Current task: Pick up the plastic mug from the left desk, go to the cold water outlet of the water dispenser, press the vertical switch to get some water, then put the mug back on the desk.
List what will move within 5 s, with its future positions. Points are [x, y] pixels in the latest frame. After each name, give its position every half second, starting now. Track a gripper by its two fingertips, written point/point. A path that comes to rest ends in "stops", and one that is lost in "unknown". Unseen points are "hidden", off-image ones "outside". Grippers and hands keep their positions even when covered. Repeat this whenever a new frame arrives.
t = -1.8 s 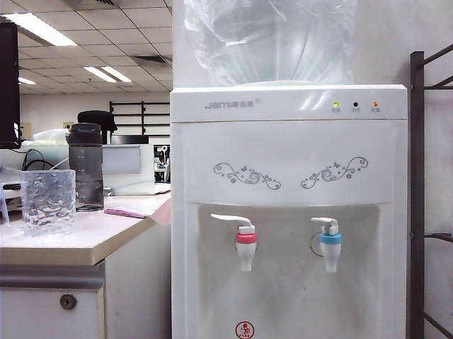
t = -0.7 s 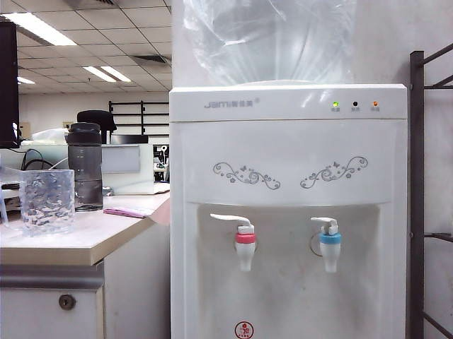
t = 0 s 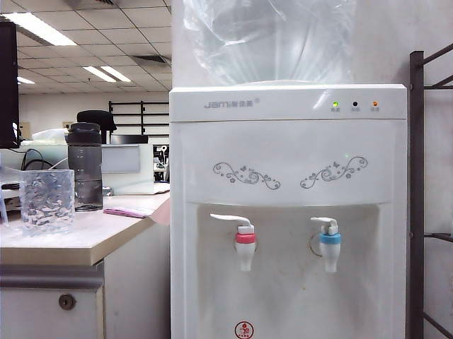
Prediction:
clear textured plastic mug: [47, 202] [47, 202] [47, 202] [47, 202] [47, 202] [49, 202] [53, 201] [47, 202] [47, 190] [58, 159] [105, 93]
robot's left gripper: outside outside outside outside/[18, 195] outside/[14, 209] outside/[17, 205] outside/[21, 200] outside/[17, 205] [9, 207]/[14, 207] [21, 165]/[25, 165] [78, 109]/[82, 108]

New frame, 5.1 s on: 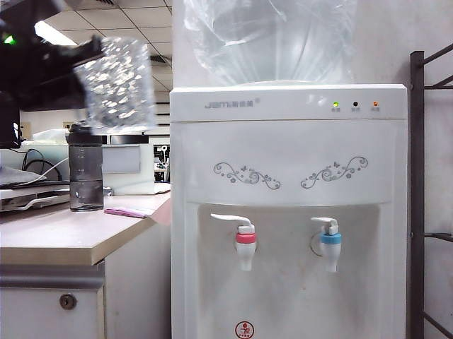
clear textured plastic mug: [117, 86] [161, 78] [258, 144] [312, 215] [320, 250] [335, 259] [329, 260] [330, 259] [330, 259] [330, 259] [328, 275]
robot's left gripper: [88, 106]/[92, 105] [132, 107]/[136, 106] [213, 131]/[217, 130] [259, 209]/[264, 209] [265, 237]/[270, 237] [290, 241]/[295, 241] [278, 244]/[283, 244] [280, 243]/[285, 243] [280, 243]/[285, 243] [280, 243]/[285, 243] [278, 254]/[283, 254]

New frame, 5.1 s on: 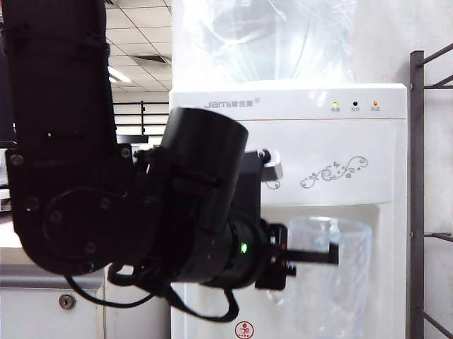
clear textured plastic mug: [327, 279] [319, 310] [323, 311] [328, 320] [330, 326] [337, 326] [353, 319] [349, 319] [342, 314] [337, 311] [335, 308]
robot's left gripper: [277, 258]/[282, 258] [267, 290]/[272, 291] [269, 294]/[274, 295] [275, 303]/[280, 304] [275, 312]/[280, 313] [285, 308]/[290, 308] [295, 311]/[300, 312] [292, 314]/[297, 314] [285, 311]/[290, 311] [280, 309]/[285, 309] [279, 306]/[284, 306]

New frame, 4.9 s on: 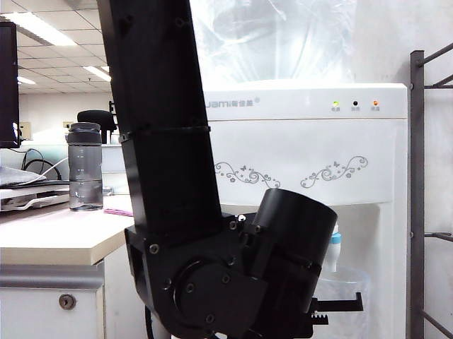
robot's right gripper: outside [411, 62]/[411, 62] [394, 123]/[394, 123] [368, 147]/[368, 147] [353, 150]/[353, 150] [348, 173]/[348, 173] [334, 178]/[334, 178] [323, 191]/[323, 191] [321, 191]/[322, 191] [326, 198]/[326, 198] [323, 195]/[323, 195]

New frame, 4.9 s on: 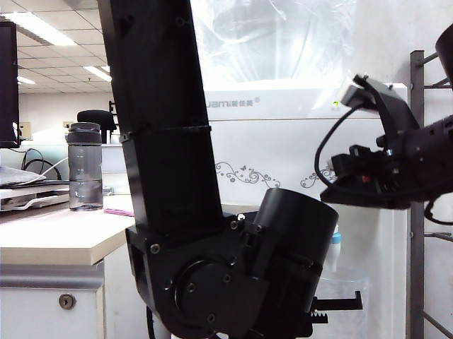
robot's right gripper: [324, 197]/[324, 197] [323, 202]/[323, 202] [316, 205]/[316, 205] [315, 214]/[315, 214] [315, 214]/[315, 214] [315, 214]/[315, 214] [314, 214]/[314, 214] [309, 214]/[309, 214] [310, 216]/[310, 216] [312, 218]/[312, 218] [313, 219]/[313, 219]

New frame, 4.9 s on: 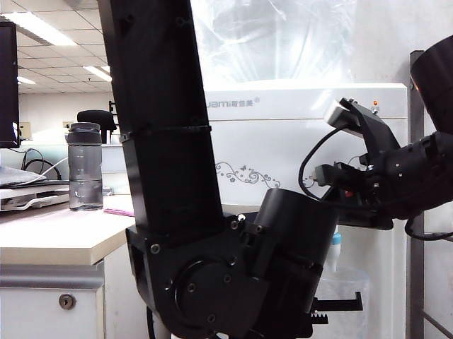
robot's right gripper: [312, 219]/[312, 219] [313, 219]/[313, 219] [314, 220]/[314, 220] [316, 223]/[316, 223] [317, 225]/[317, 225] [317, 226]/[317, 226] [317, 227]/[317, 227] [318, 229]/[318, 229] stops

